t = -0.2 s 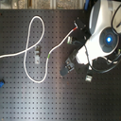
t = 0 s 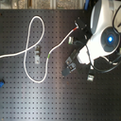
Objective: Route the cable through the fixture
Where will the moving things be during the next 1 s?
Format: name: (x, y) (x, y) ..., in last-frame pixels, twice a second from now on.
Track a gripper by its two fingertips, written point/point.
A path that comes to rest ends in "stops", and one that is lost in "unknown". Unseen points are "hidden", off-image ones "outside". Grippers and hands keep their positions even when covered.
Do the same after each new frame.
robot's right gripper: (88, 49)/(89, 49) (91, 47)/(92, 46) (93, 44)/(94, 43)

